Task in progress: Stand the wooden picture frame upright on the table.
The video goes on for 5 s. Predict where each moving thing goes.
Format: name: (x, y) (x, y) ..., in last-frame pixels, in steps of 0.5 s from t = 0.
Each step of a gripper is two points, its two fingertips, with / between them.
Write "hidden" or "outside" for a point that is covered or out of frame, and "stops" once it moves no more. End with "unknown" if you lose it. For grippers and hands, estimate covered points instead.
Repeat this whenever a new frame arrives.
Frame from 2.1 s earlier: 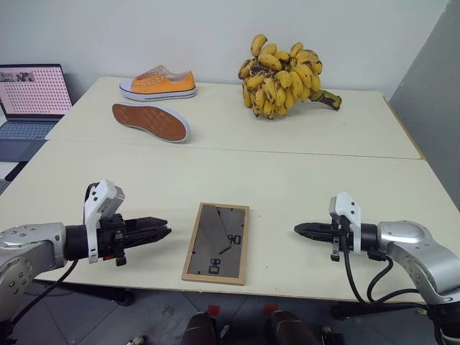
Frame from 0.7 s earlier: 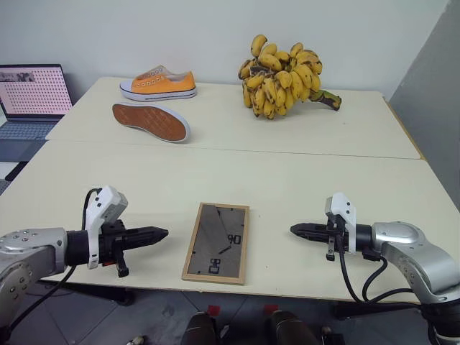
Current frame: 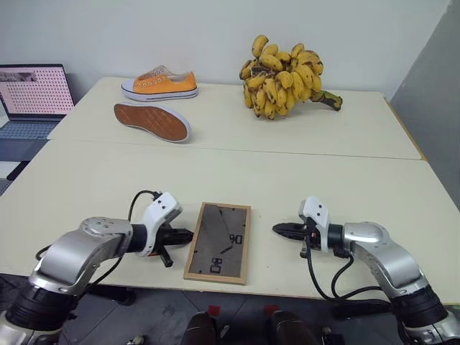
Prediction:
wooden picture frame: (219, 241) (229, 241) (229, 240) (239, 225) (244, 205) (243, 199) (242, 200) (242, 200) (239, 198) (234, 194) (234, 192)
left gripper: (195, 236)/(193, 234) (205, 232)/(204, 230) (206, 230)/(204, 228) (213, 219)/(212, 217) (221, 198)/(220, 196) (206, 201)/(204, 199) (204, 207)/(201, 206) (214, 208)/(211, 208) (225, 207)/(221, 210) (232, 203)/(228, 209) (232, 200)/(228, 205)
right gripper: (272, 229)/(274, 227) (263, 222)/(264, 221) (259, 225)/(260, 223) (262, 209)/(264, 208) (267, 194)/(269, 192) (276, 195)/(277, 193) (280, 201)/(281, 200) (280, 208)/(282, 207) (270, 210)/(272, 208) (254, 209)/(255, 207) (254, 209)/(255, 207)

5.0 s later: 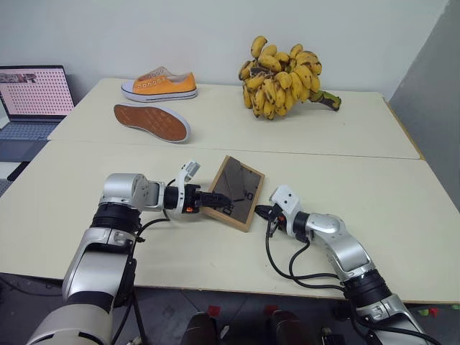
wooden picture frame: (233, 193) (235, 173) (234, 151) (239, 131) (240, 125) (241, 119) (239, 117) (236, 121) (236, 134) (241, 141) (245, 140)
left gripper: (231, 201)/(228, 206) (230, 183)/(227, 187) (228, 163)/(225, 167) (233, 148)/(229, 152) (233, 143)/(230, 147) (234, 138)/(230, 142) (233, 135)/(229, 139) (230, 137)/(226, 141) (230, 148)/(226, 151) (234, 153)/(230, 156) (237, 153)/(233, 156)
right gripper: (254, 209)/(255, 207) (263, 180)/(268, 175) (274, 143)/(284, 134) (262, 104)/(275, 93) (256, 109)/(269, 99) (250, 113)/(263, 106) (251, 119)/(264, 111) (283, 141)/(297, 122) (299, 135)/(301, 136) (289, 130)/(281, 147) (281, 129)/(275, 146)

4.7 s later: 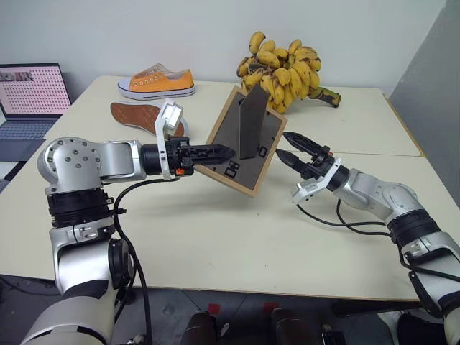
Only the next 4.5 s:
wooden picture frame: (243, 140) (246, 140) (248, 139) (248, 140) (246, 141) (244, 147) (250, 123) (246, 153) (248, 162) (252, 160)
left gripper: (236, 153)/(231, 156) (238, 152)/(234, 155) (240, 151)/(236, 155) (242, 151)/(236, 157) (242, 152)/(234, 160) (212, 120)/(204, 127) (165, 192)/(154, 182) (148, 198)/(132, 187) (155, 188)/(138, 177) (164, 183)/(147, 173)
right gripper: (282, 133)/(275, 149) (279, 127)/(275, 143) (276, 121)/(275, 137) (273, 120)/(273, 135) (271, 119)/(272, 134) (268, 126)/(269, 139) (258, 145)/(268, 141) (245, 186)/(258, 179) (244, 198)/(258, 188) (247, 201)/(260, 189)

